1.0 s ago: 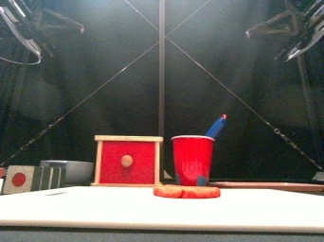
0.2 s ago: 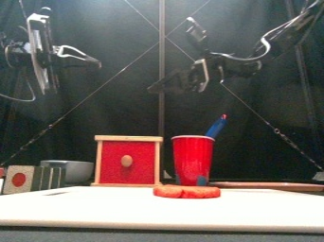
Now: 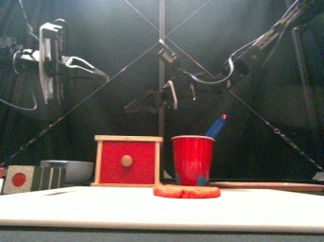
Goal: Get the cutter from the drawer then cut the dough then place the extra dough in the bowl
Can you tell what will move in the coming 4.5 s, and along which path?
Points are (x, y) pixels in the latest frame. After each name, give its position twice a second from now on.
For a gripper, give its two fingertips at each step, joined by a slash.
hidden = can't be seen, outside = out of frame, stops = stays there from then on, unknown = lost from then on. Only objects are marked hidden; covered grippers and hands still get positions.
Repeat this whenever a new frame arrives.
robot's left gripper: (104, 76)/(104, 75) (128, 102)/(129, 100) (128, 139)/(143, 107) (119, 160)/(137, 131) (120, 165)/(136, 140) (119, 168)/(136, 144) (118, 175)/(135, 151) (120, 174)/(137, 152) (124, 173)/(139, 153) (124, 171)/(140, 148)
robot's right gripper: (128, 103)/(128, 103) (116, 130)/(116, 130) (117, 133)/(117, 133) (117, 133)/(117, 133) (116, 133)/(116, 133) (115, 133)/(115, 133) stops

